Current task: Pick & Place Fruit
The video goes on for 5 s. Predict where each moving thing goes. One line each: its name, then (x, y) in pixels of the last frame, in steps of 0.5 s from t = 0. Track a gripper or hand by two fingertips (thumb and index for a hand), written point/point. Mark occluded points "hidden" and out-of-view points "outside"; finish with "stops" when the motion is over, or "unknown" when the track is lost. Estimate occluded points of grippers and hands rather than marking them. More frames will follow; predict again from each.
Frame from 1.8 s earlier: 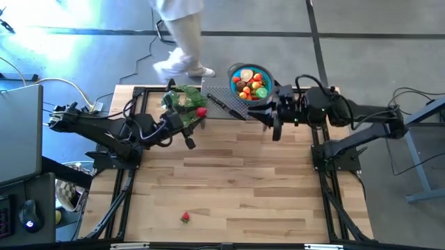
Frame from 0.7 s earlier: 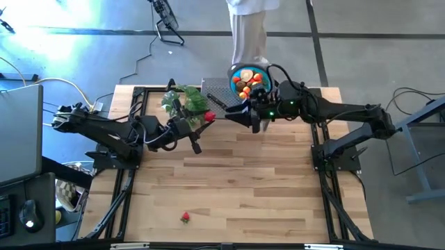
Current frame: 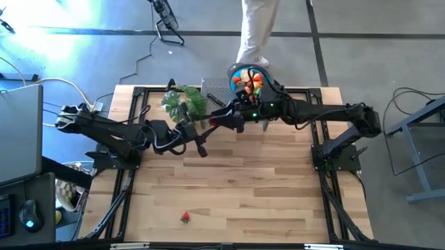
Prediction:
red strawberry: (214, 121) (214, 119) (214, 118) (213, 118) (213, 118) (213, 118) (214, 108) (218, 96) (232, 82) (242, 78) (254, 78)
robot's left gripper: (216, 115)/(220, 123) (215, 113)/(219, 121) (215, 113)/(219, 121) (215, 113)/(219, 121) (215, 113)/(219, 122) (213, 110)/(221, 125) (208, 105)/(216, 120) (200, 100)/(209, 114) (195, 97)/(205, 110) stops
robot's right gripper: (211, 119)/(212, 113) (211, 123)/(212, 118) (211, 123)/(212, 119) (211, 122)/(212, 120) (211, 122)/(212, 119) (211, 122)/(212, 119) (211, 118)/(212, 116) (215, 98)/(216, 97) (228, 84)/(232, 83) (239, 80)/(244, 79) (248, 84)/(253, 83)

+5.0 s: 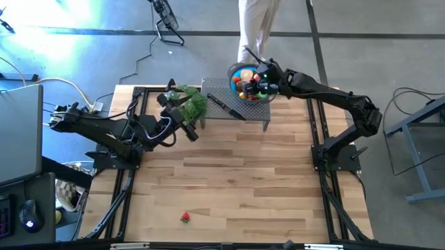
robot's left gripper: (193, 96)/(203, 109) (193, 96)/(203, 108) (193, 96)/(204, 109) (196, 99)/(206, 111) (202, 108)/(206, 114) (209, 124)/(211, 129) (209, 141)/(210, 146) (205, 166)/(206, 169) (187, 200)/(188, 203) (186, 210)/(188, 212) (186, 218)/(189, 219)
robot's right gripper: (248, 84)/(253, 83) (247, 88)/(255, 85) (247, 84)/(255, 80) (236, 94)/(238, 91) (232, 107)/(232, 106) (232, 117)/(232, 116) stops

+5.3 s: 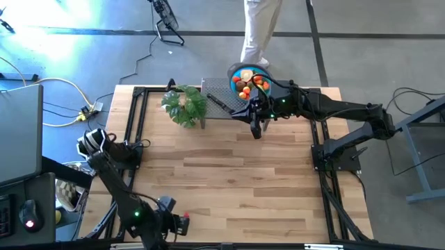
hand on the left: outside outside (300, 34)/(304, 38) (345, 63)/(343, 67) (390, 92)/(382, 97) outside outside outside outside (373, 101)/(364, 105) outside
robot's left gripper: (181, 222)/(182, 223) (179, 222)/(179, 223) (178, 220)/(187, 222) (177, 217)/(189, 221) (177, 217)/(190, 220) (180, 217)/(193, 219) (181, 213)/(194, 215) (183, 213)/(190, 214) (183, 213)/(190, 214) (182, 209)/(188, 210) (175, 198)/(181, 201)
robot's right gripper: (232, 116)/(233, 115) (232, 116)/(233, 115) (233, 117)/(233, 116) (233, 117)/(233, 116) (233, 117)/(233, 116) (233, 117)/(233, 116) (233, 117)/(233, 116) (233, 118)/(233, 117) (233, 118)/(233, 117) (234, 118)/(234, 117) (246, 116)/(246, 115)

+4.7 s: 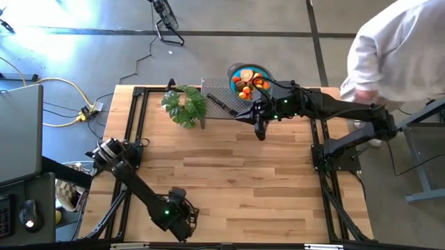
red strawberry: hidden hidden hidden (217, 147) (230, 109) (238, 85) stops
robot's left gripper: (179, 207)/(185, 209) (177, 191)/(183, 194) (188, 166)/(192, 171) (216, 144)/(220, 149) (237, 108)/(240, 113) (239, 83)/(242, 88) (241, 83)/(244, 88) (239, 80)/(242, 85) (240, 82)/(244, 87) (240, 77)/(247, 87) (241, 70)/(248, 79)
robot's right gripper: (236, 118)/(236, 118) (253, 116)/(253, 115) (262, 116)/(262, 115) (263, 125)/(263, 125) (274, 111)/(274, 111) (273, 104)/(273, 104) (274, 98)/(274, 98) stops

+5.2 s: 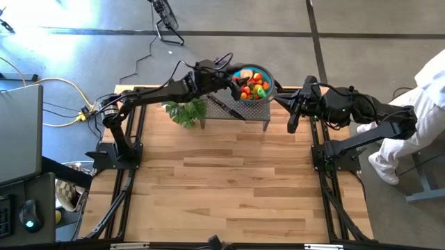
robot's left gripper: (242, 69)/(249, 78) (232, 76)/(238, 85) (237, 98)/(239, 102) (239, 113)/(239, 113) (231, 111)/(231, 112) (211, 107)/(211, 107) (199, 111)/(199, 112) (183, 113)/(183, 113) (186, 117)/(186, 117) (188, 117)/(188, 117) (183, 122)/(183, 123)
robot's right gripper: (274, 98)/(274, 98) (274, 98)/(274, 98) (271, 100)/(271, 100) (268, 109)/(268, 109) (269, 109)/(269, 109) (268, 110)/(268, 110) (268, 116)/(268, 115) (278, 101)/(278, 101) (272, 107)/(272, 107) (270, 110)/(270, 109) (274, 118)/(274, 118)

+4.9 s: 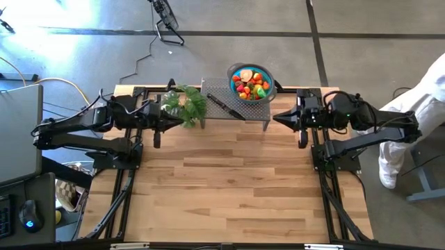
robot's right gripper: (272, 117)/(272, 117) (276, 121)/(276, 120) (291, 119)/(291, 119) (303, 117)/(303, 117) (313, 114)/(313, 114) (321, 114)/(321, 114) (329, 115)/(329, 115) (328, 115)/(328, 115) (311, 121)/(311, 121) (293, 137)/(293, 137) (285, 141)/(285, 141)

